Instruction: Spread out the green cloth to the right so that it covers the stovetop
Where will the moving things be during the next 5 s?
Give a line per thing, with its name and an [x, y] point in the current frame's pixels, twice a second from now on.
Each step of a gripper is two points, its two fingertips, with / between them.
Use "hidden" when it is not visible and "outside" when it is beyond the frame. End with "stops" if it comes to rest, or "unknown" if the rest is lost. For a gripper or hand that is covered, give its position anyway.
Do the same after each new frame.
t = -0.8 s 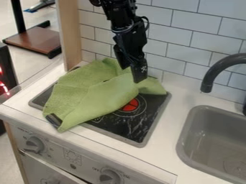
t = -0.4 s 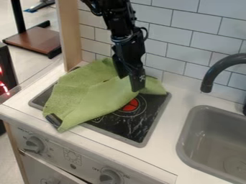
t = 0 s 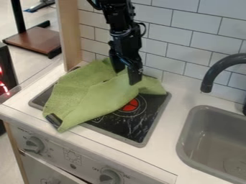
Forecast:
green cloth: [98, 92] [98, 92] [98, 92] [98, 92] [98, 92] [98, 93] [98, 93] [102, 92] [106, 96] [109, 100] [111, 101]
black robot gripper: [119, 71]/[135, 83] [99, 70]/[116, 80] [87, 79]/[105, 88] [85, 87]/[102, 95] [87, 89]/[100, 96] [89, 90]/[97, 95] [93, 88]/[98, 91] [120, 94]/[125, 97] [140, 107]/[143, 111] [148, 117]/[151, 121] [149, 123]/[152, 128]

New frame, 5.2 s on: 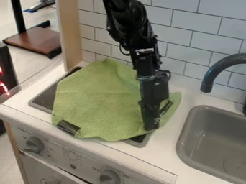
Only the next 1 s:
black robot gripper: [149, 124]/[152, 129] [150, 111]/[156, 121] [151, 98]/[161, 112]

